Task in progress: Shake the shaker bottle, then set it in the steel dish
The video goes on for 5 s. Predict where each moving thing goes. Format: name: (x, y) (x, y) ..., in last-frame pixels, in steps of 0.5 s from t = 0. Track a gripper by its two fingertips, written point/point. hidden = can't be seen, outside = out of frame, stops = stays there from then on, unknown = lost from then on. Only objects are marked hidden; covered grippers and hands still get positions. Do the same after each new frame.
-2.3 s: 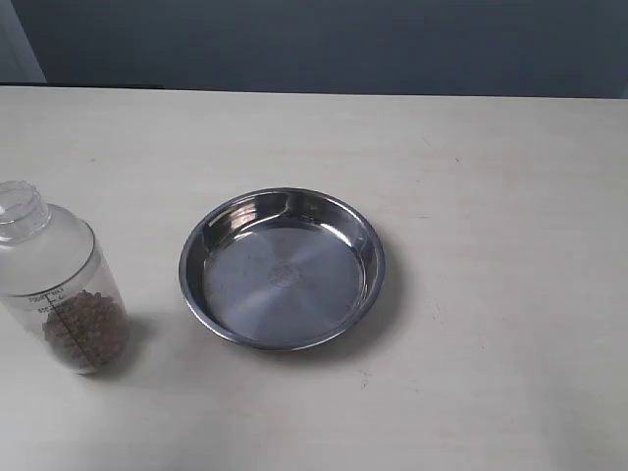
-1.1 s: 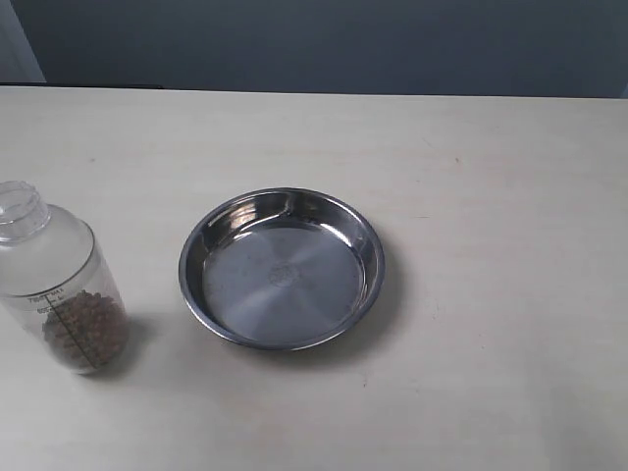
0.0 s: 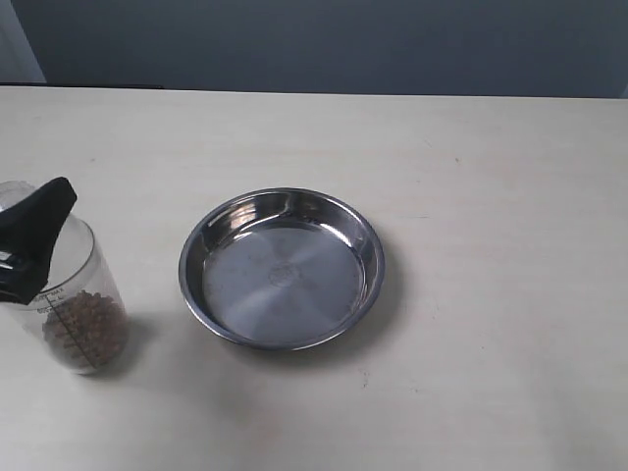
clear plastic shaker bottle: (60, 281) (60, 281) (60, 281) (62, 282) (64, 284) (65, 283) (66, 283) stops
black robot gripper: (69, 183)/(0, 157) (97, 215)/(0, 190) (98, 220)/(0, 196) (99, 225)/(1, 206) (99, 231)/(2, 216) (99, 231)/(3, 218) (99, 231)/(4, 220) (108, 234)/(15, 223) (101, 231)/(8, 220) (110, 233)/(14, 218) (104, 187)/(10, 161)

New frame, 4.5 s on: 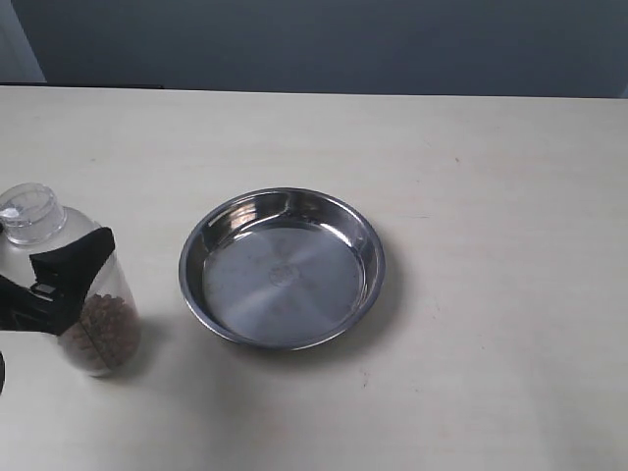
clear plastic shaker bottle: (70, 282) (70, 282) (70, 282) (87, 278) (116, 275) (126, 283) (123, 283) (119, 281) (119, 279) (118, 275) (116, 267)
black robot gripper: (110, 233)/(14, 218) (104, 187)/(10, 161) (99, 213)/(9, 188) (113, 248)/(33, 226) (142, 265)/(70, 242) (151, 280)/(79, 249) (148, 280)/(75, 251) (148, 299)/(74, 263) (156, 314)/(81, 270) (166, 305)/(90, 265) (177, 286)/(100, 251)

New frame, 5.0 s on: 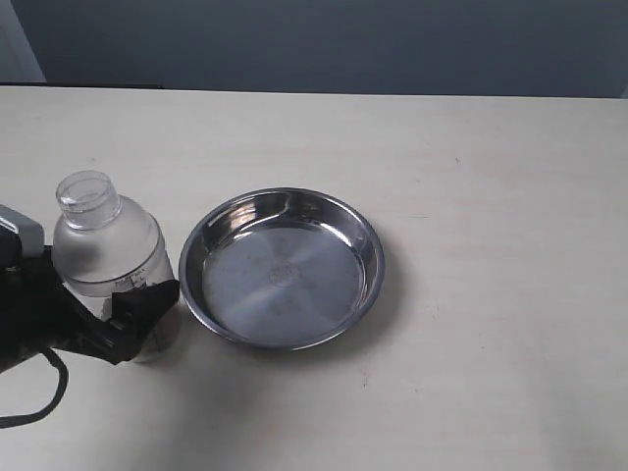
clear plastic shaker bottle: (116, 267) (126, 250) (136, 251) (127, 154) (237, 128) (213, 158) (227, 126) (240, 93) (246, 62) (255, 130) (274, 108)
black robot gripper: (177, 286)/(100, 251) (193, 278)/(118, 251) (195, 283)/(132, 261) (201, 187)/(141, 171) (294, 184)/(230, 147) (276, 192)/(210, 170) (292, 159)/(221, 137) (308, 126)/(233, 103) (318, 93)/(238, 71) (317, 164)/(244, 135) (341, 145)/(263, 111)

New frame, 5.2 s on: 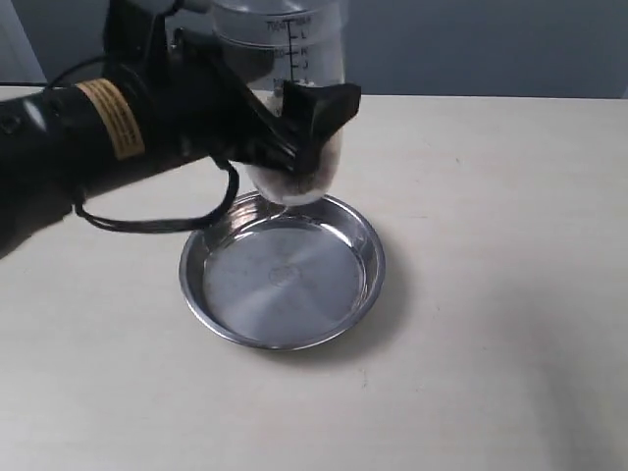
clear plastic shaker bottle: (283, 59) (281, 63) (280, 67) (277, 76) (274, 104) (282, 135) (289, 166) (293, 188) (286, 190) (289, 198) (292, 200)
black robot gripper: (357, 95)/(273, 61) (356, 97)/(272, 64) (355, 99)/(271, 68) (352, 108)/(269, 77) (344, 142)/(264, 108) (347, 174)/(269, 142) (349, 206)/(274, 177) (350, 217)/(279, 192) (339, 209)/(273, 192) (338, 220)/(275, 202) (342, 175)/(264, 143)

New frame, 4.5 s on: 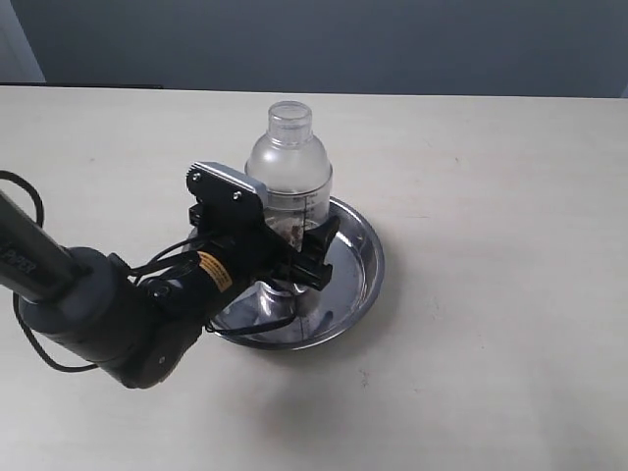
black robot gripper: (338, 220)/(275, 202) (342, 175)/(264, 143) (347, 131)/(253, 84) (304, 89)/(194, 41) (189, 50)/(62, 20) (87, 25)/(2, 7) outside outside outside outside outside

